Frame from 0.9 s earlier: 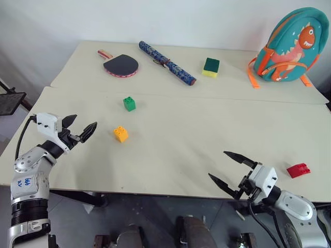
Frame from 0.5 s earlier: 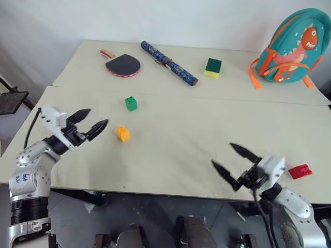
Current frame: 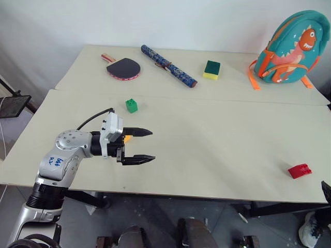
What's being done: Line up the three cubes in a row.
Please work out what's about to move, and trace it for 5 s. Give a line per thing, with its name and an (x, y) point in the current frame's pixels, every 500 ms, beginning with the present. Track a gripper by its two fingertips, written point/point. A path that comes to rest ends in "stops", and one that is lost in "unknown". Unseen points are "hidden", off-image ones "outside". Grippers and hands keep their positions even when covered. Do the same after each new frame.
red toy brick: (299, 171) (300, 171) (297, 169) (236, 148) (207, 147) (201, 147) (204, 148) stops
green toy brick: (131, 106) (131, 106) (130, 106) (128, 106) (126, 106) (126, 106) (129, 106) (130, 106) (130, 105) (150, 118) (174, 135)
left gripper: (153, 133)/(156, 157) (154, 139)/(157, 163) (152, 142)/(156, 165) (147, 141)/(151, 165) (135, 145)/(142, 167) (79, 151)/(96, 160) (91, 111)/(109, 118) (112, 97)/(127, 107) (123, 102)/(136, 109) (145, 115)/(153, 123) (170, 130)/(173, 140)
right gripper: (330, 172)/(322, 181) (319, 161)/(295, 168) (303, 166)/(287, 171) (235, 142)/(230, 154) (206, 140)/(207, 159) (219, 127)/(215, 150) (233, 124)/(225, 147) (235, 126)/(225, 150) (237, 131)/(225, 154) (242, 136)/(231, 159) (248, 142)/(237, 164)

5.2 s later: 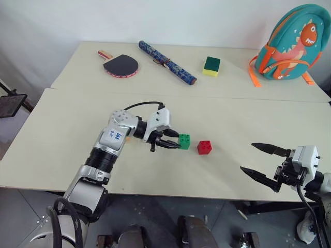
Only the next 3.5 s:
green toy brick: (184, 142) (179, 146) (178, 146) (180, 147) (183, 147) (180, 147) (183, 147) (185, 147)
yellow toy brick: (122, 135) hidden (120, 136) (122, 135) (124, 134) (125, 136) (145, 139) (155, 144)
left gripper: (180, 135)/(182, 147) (176, 139)/(178, 150) (153, 117)/(156, 140) (87, 132)/(102, 146) (93, 136)/(108, 147) (122, 129)/(132, 140) (145, 134)/(149, 146) (154, 138)/(157, 150)
right gripper: (251, 144)/(239, 166) (249, 149)/(239, 172) (238, 144)/(229, 167) (210, 135)/(205, 161) (214, 136)/(208, 163) (221, 141)/(214, 167) (230, 142)/(222, 167) (236, 149)/(227, 173)

